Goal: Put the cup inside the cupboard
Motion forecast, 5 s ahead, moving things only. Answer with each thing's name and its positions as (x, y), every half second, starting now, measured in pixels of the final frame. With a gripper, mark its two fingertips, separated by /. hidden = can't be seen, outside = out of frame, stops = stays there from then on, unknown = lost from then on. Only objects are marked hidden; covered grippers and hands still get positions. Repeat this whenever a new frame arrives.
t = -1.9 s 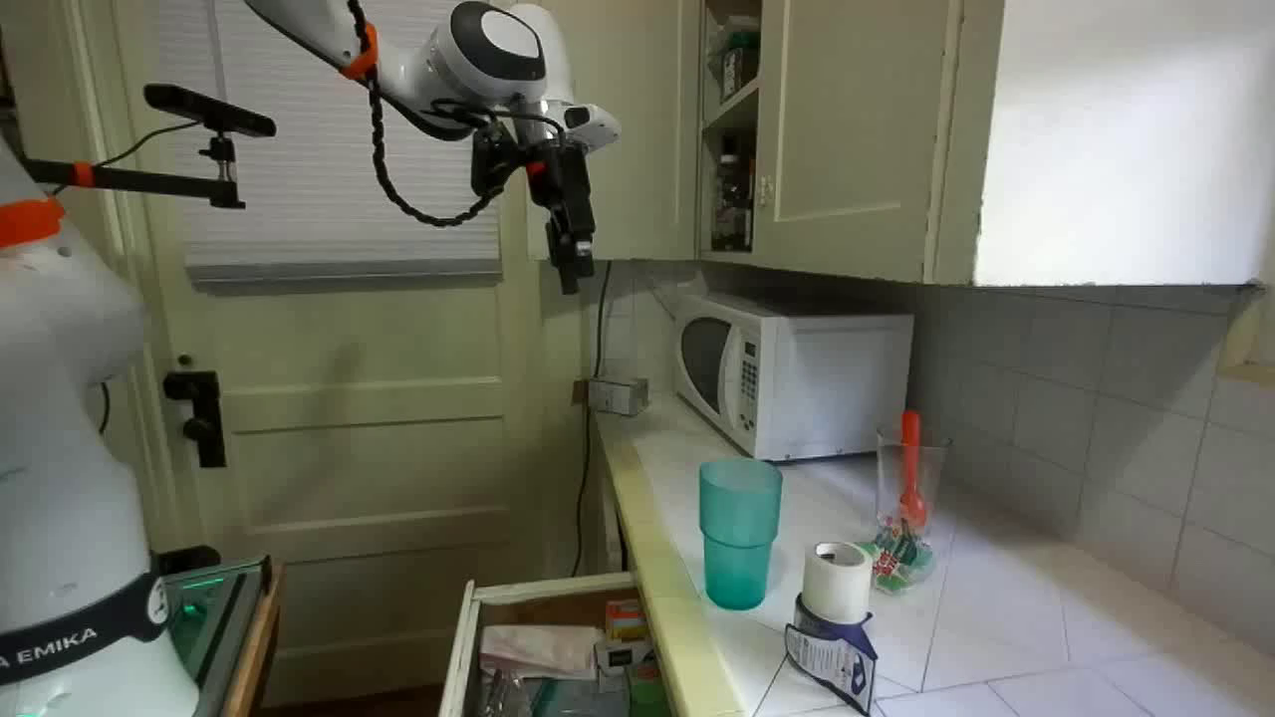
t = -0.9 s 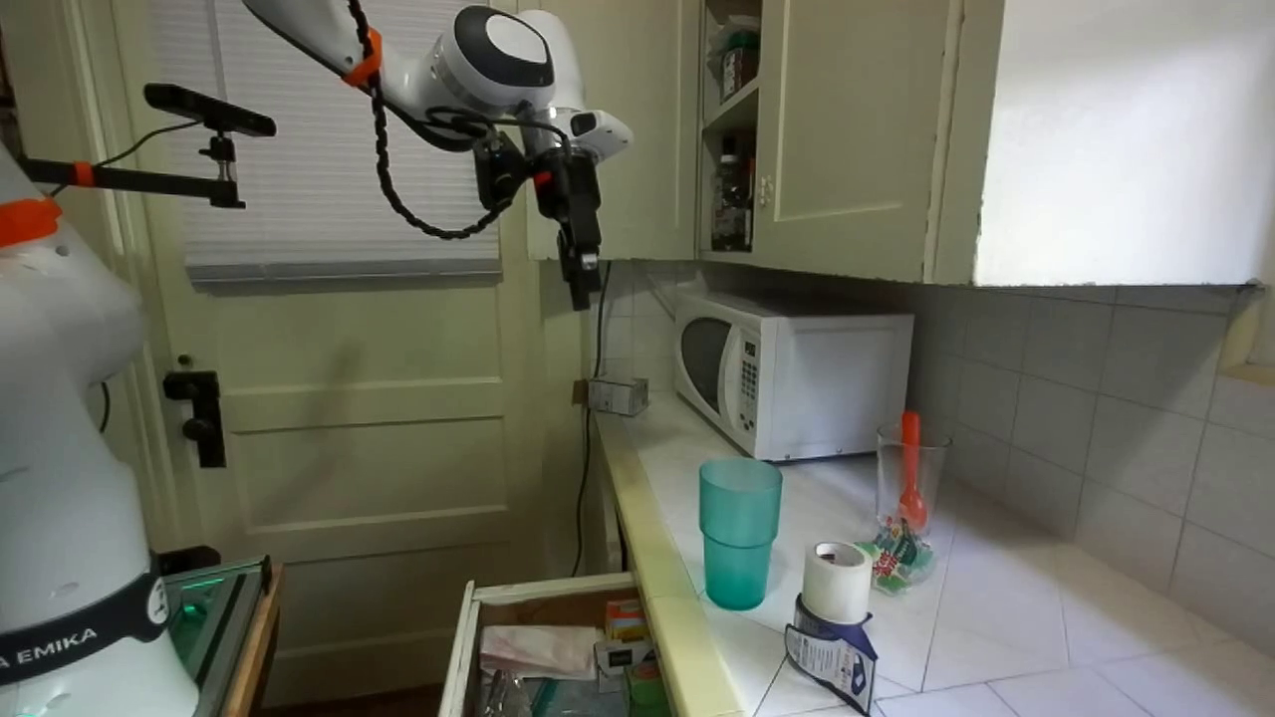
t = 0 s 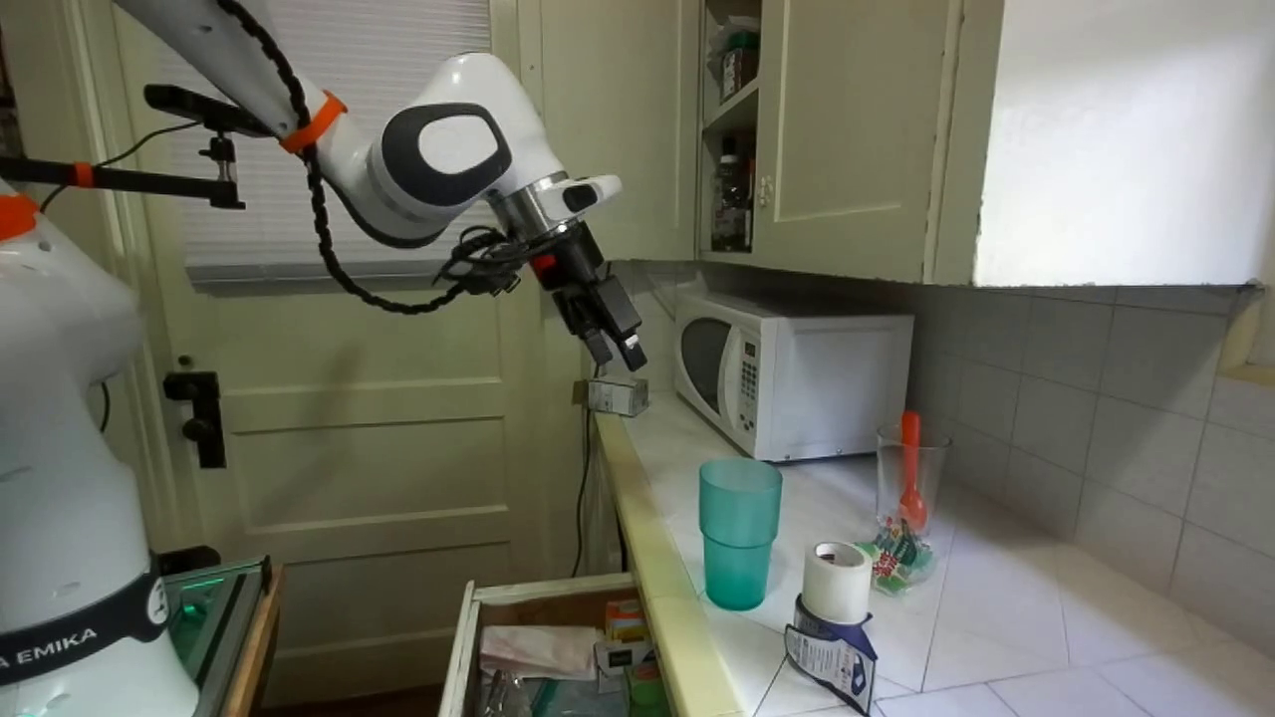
gripper: (639, 366)/(607, 363) (652, 364)/(621, 351) (671, 396)/(647, 376) (685, 475)/(665, 441) (673, 530)/(650, 491) (680, 601)/(652, 554) (696, 627)/(666, 574) (706, 603)/(674, 556) (726, 610)/(691, 565) (728, 597)/(689, 559) (744, 599)/(705, 562)

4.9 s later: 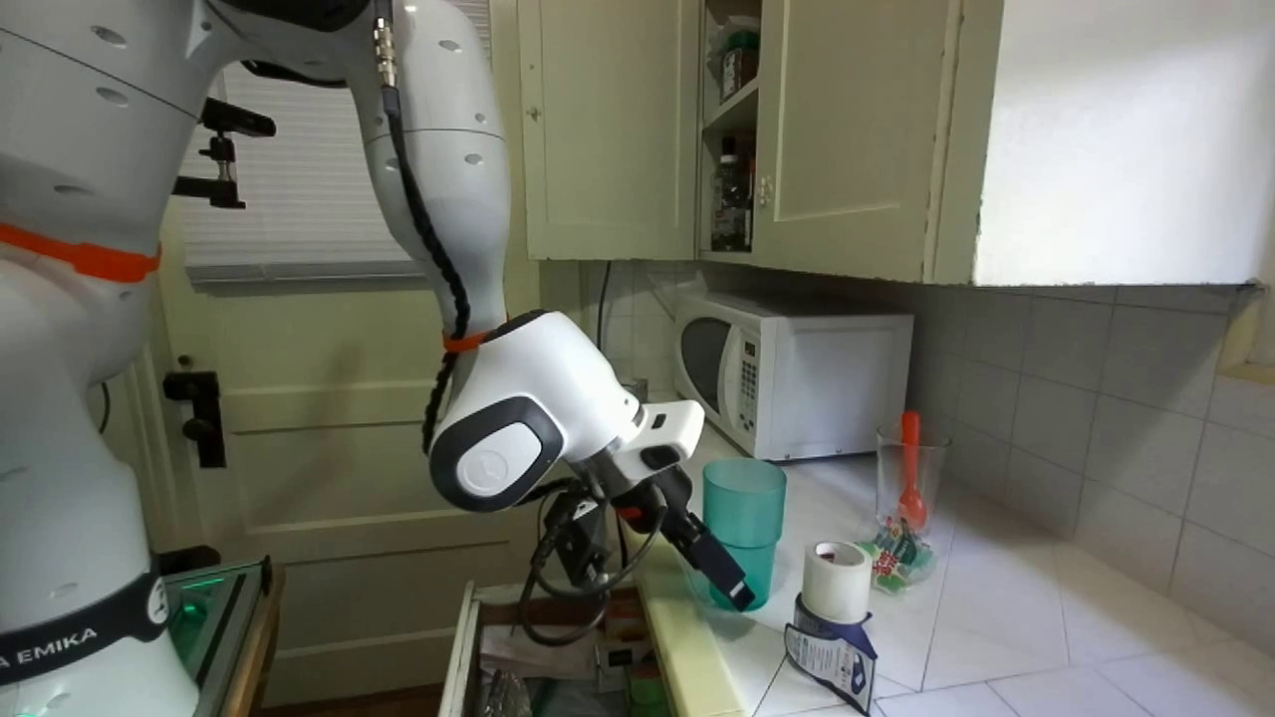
teal plastic cup: (743, 532) (747, 534) (747, 534) (747, 534) (748, 534) (750, 532) (733, 465) (703, 344) (679, 259) (673, 241) (673, 241)
gripper: (744, 599)/(704, 563) (748, 596)/(709, 560) (740, 587)/(702, 554) (741, 602)/(705, 566) (752, 605)/(714, 569) (761, 601)/(730, 573) (752, 532)/(718, 521) (731, 382)/(698, 392) (696, 285)/(664, 287) stops

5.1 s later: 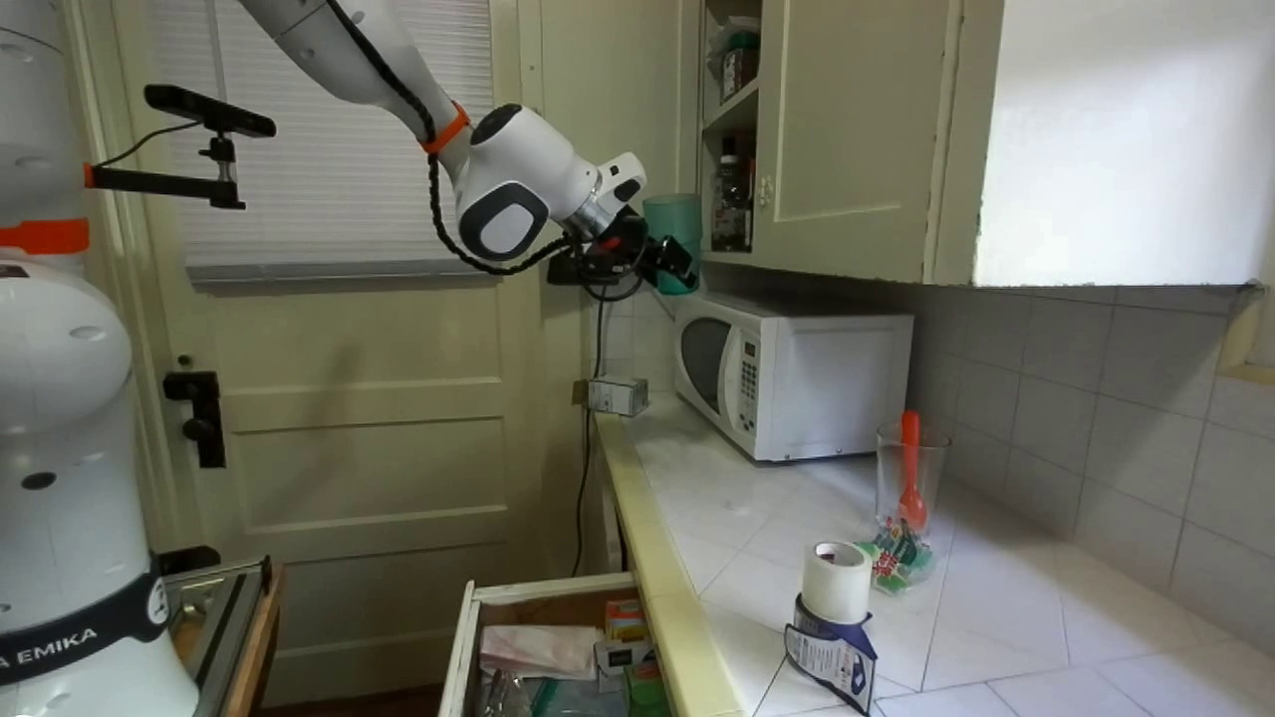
teal plastic cup: (673, 241) (675, 232) (701, 209) (677, 200) (686, 200) (697, 201) (707, 202) (714, 203) (721, 205) stops
gripper: (691, 283)/(660, 283) (694, 269)/(664, 270) (720, 245)/(687, 249) (692, 228)/(661, 233) (703, 227)/(673, 232) (734, 225)/(705, 230) (726, 230)/(698, 236) (733, 230)/(705, 239) (738, 227)/(711, 236) (745, 228)/(717, 237) (750, 235)/(722, 245)

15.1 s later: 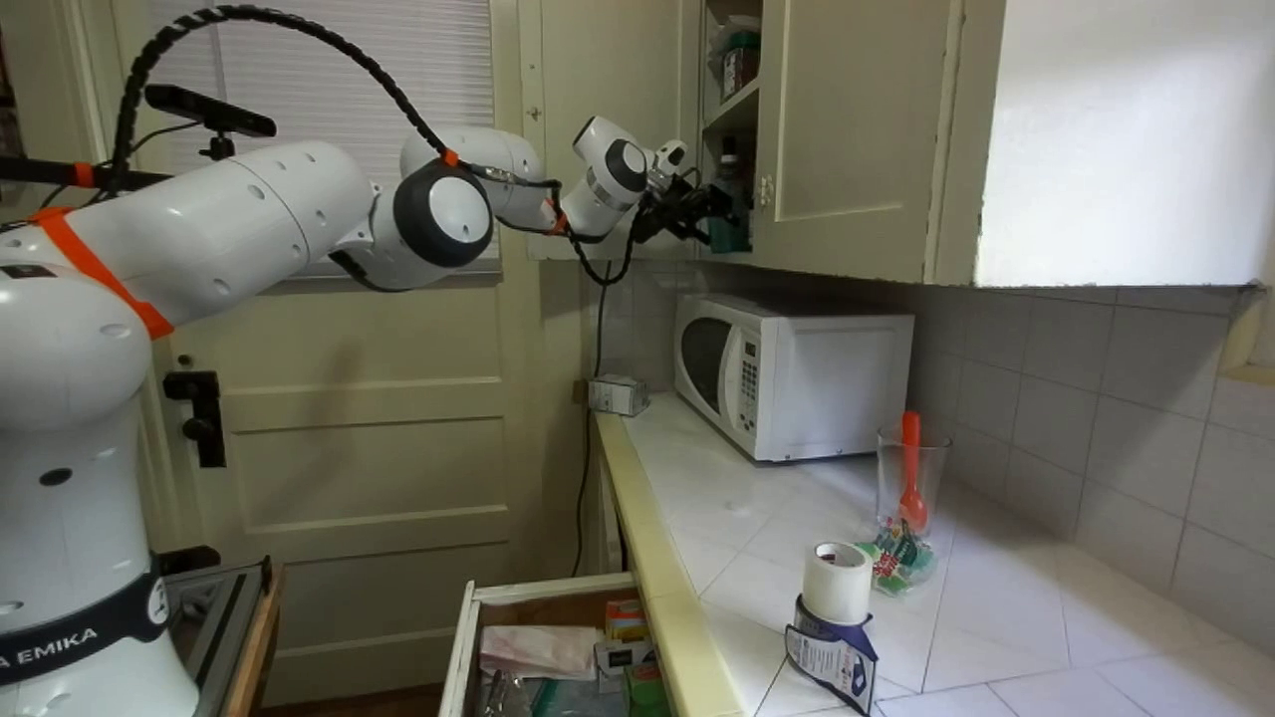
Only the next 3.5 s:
gripper: (739, 222)/(712, 240) (746, 207)/(722, 224) (755, 216)/(731, 231) (754, 218)/(728, 235) (752, 220)/(724, 238) (742, 233)/(715, 248) (713, 251)/(687, 262) (680, 264)/(652, 265)

